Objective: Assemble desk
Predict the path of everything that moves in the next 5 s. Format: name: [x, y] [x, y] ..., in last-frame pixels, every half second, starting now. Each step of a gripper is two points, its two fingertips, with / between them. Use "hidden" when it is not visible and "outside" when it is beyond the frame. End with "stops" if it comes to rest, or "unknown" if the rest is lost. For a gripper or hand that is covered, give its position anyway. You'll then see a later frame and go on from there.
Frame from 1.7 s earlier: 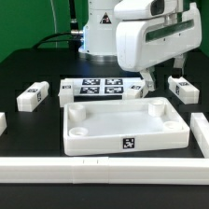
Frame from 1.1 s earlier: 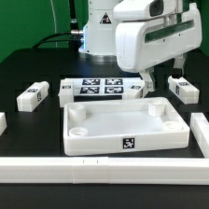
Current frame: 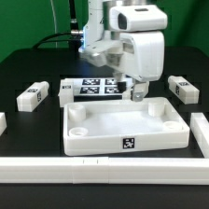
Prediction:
white desk tabletop: [124, 126] [124, 126] [124, 126] [124, 126] [125, 125] [131, 127] [137, 131] [138, 135] [138, 136] stops
gripper: [138, 100]/[125, 91] [115, 105]/[104, 96] [114, 117]/[104, 105] [109, 115]/[105, 107] [108, 112]/[107, 111] [109, 112]/[109, 111] [125, 116]/[125, 115] [125, 121]/[125, 120] [124, 123]/[124, 120] [125, 121]/[124, 110] [149, 95]/[148, 87]

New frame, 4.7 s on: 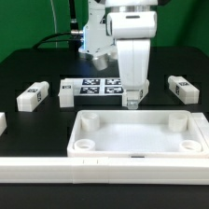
gripper: [131, 110]/[129, 100] [168, 89]/[167, 83] [167, 90]/[170, 83] [170, 88]/[189, 81] [174, 86]/[201, 81] [180, 87]/outside [179, 83]/[207, 80] [174, 83]/[203, 81] [173, 87]/[202, 86] [173, 96]/[201, 94] [176, 101]/[203, 97]

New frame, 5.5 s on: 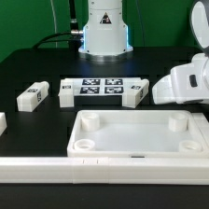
white desk leg: hidden [172, 66] [173, 68] [175, 61] [181, 65] [188, 62] [193, 72] [191, 70] [188, 78] [193, 85] [197, 93]
gripper: [184, 100]/[196, 98] [177, 86]/[190, 84] [171, 72]/[185, 70] [173, 63]/[188, 61] [180, 62]/[195, 60] [183, 48]/[200, 46] [187, 49]/[205, 46] [186, 41]/[204, 39] [184, 45]/[202, 44] [185, 53]/[203, 52] [194, 59]/outside

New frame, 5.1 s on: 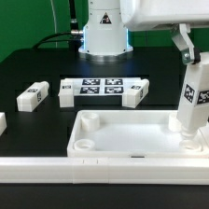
white desk leg: [198, 95] [200, 102] [201, 108] [200, 112] stops
gripper: [196, 62]/outside [201, 73]/outside [201, 77]/outside [200, 82]/outside [200, 81]/outside [189, 82]/outside [189, 57]/outside [187, 61]/outside [187, 75]/outside [188, 80]/outside [185, 84]/outside

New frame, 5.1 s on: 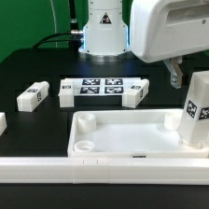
white desk leg: [199, 111] [197, 111] [195, 112] [193, 111] [191, 109] [191, 109] [197, 110] stops
gripper: [183, 85]/outside [192, 83]/outside [191, 83]/outside [184, 80]/[206, 80] [184, 78]/[205, 81] [188, 77]/[205, 82] [202, 78]/outside [196, 74]/outside [191, 77]/outside [185, 83]/outside [185, 86]/outside

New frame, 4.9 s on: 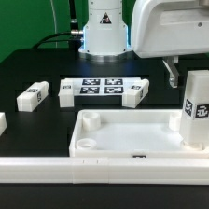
gripper: [182, 86]/outside [193, 85]/outside [191, 84]/outside [188, 84]/outside [187, 84]/[204, 88] [185, 83]/[207, 89] [181, 83]/outside [182, 88]/outside [183, 90]/outside [187, 91]/outside [191, 89]/outside

